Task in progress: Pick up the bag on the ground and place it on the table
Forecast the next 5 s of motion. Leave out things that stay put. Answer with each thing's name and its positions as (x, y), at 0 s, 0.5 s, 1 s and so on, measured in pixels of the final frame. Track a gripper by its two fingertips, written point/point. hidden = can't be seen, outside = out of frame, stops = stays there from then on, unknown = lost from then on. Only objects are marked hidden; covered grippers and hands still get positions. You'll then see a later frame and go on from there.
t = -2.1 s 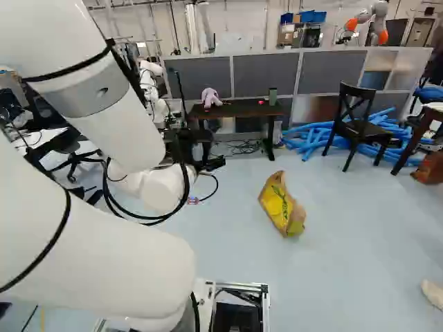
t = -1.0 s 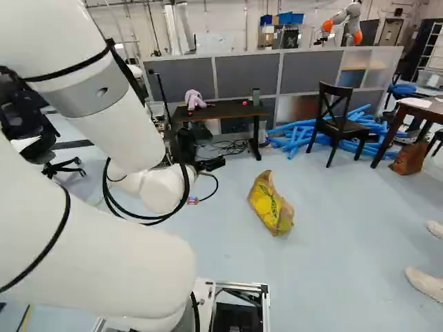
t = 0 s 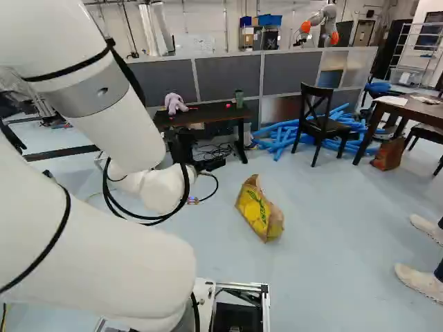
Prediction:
burlap tote bag with yellow lemon print: (260, 209) (258, 214) (248, 219) (237, 223) (227, 229) (224, 231) (223, 234) stops
black two-finger gripper: (183, 131)/(188, 160) (183, 131)/(188, 160) (183, 131)/(188, 160) (183, 131)/(188, 160) (183, 131)/(188, 160) (185, 130)/(190, 158) (189, 128)/(191, 155) (192, 127)/(193, 152) (198, 132)/(196, 154) (203, 140)/(197, 159) (206, 152)/(197, 166)

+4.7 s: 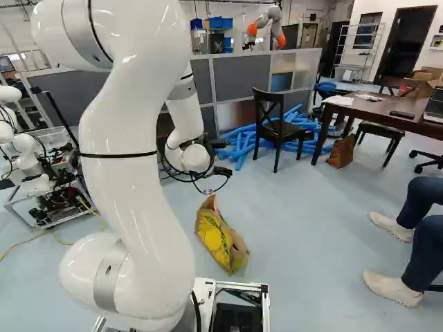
black two-finger gripper: (204, 144)/(197, 161) (207, 158)/(196, 170) (210, 170)/(196, 179) (212, 180)/(198, 188) (215, 188)/(201, 197) (218, 195)/(204, 205) (220, 202)/(207, 212) (223, 208)/(209, 217) (225, 213)/(210, 221) (226, 216)/(211, 224) (228, 220)/(212, 228)

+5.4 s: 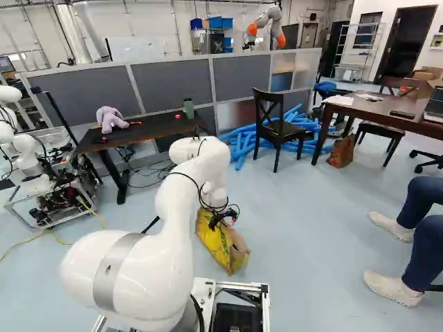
burlap tote bag with yellow lemon print: (221, 236) (222, 240) (224, 241) (223, 239) (217, 239) (213, 241) (210, 244) (208, 246) (208, 245) (209, 241) (210, 237)
black two-finger gripper: (229, 223)/(213, 231) (224, 227)/(221, 229) (225, 225)/(223, 227) (220, 225)/(218, 227) (215, 225)/(213, 227) (211, 226)/(209, 228) (208, 228)/(205, 230) (204, 231)/(201, 233) (203, 229)/(200, 231) (204, 224)/(201, 226) (206, 219)/(203, 221)

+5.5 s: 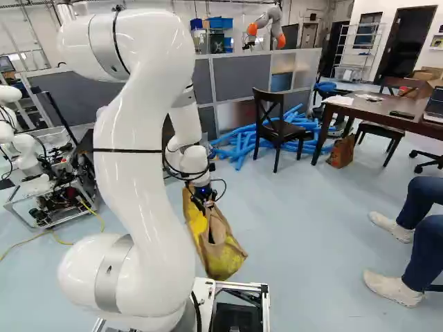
burlap tote bag with yellow lemon print: (212, 234) (209, 228) (207, 222) (204, 217) (199, 213) (195, 210) (195, 203) (198, 193) (207, 184) (209, 176) (207, 170)
black two-finger gripper: (207, 214)/(204, 216) (204, 207)/(201, 209) (202, 200)/(199, 202) (198, 194)/(196, 196) (193, 192)/(190, 194) (190, 187)/(188, 189) (189, 180)/(186, 182) (192, 171)/(189, 173) (201, 162)/(198, 164) (203, 154)/(200, 156) (199, 145)/(196, 147)

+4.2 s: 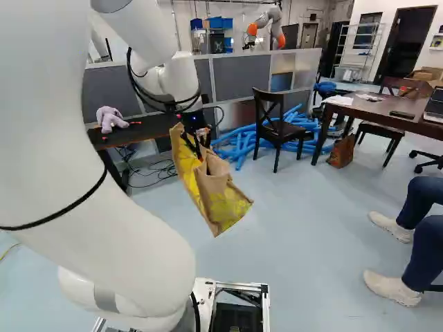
burlap tote bag with yellow lemon print: (208, 180) (209, 174) (206, 168) (202, 161) (198, 152) (196, 146) stops
black two-finger gripper: (204, 159)/(201, 161) (202, 151)/(199, 153) (197, 140)/(194, 142) (192, 128)/(189, 130) (187, 116)/(184, 118) (185, 109)/(182, 111) stops

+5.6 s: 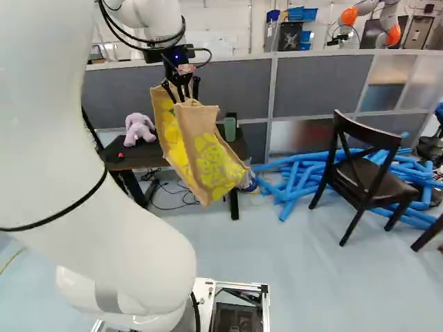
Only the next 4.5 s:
burlap tote bag with yellow lemon print: (196, 146) (196, 146) (196, 146) (196, 146) (196, 146) (196, 146) (198, 144) (200, 146) (202, 150) (204, 156)
black two-finger gripper: (185, 109)/(182, 111) (185, 109)/(182, 111) (185, 109)/(182, 111) (185, 109)/(182, 111) (185, 109)/(182, 111) (185, 109)/(182, 111) (191, 122)/(188, 125) (194, 130)/(193, 133) (197, 136)/(195, 139) (199, 143)/(197, 146)

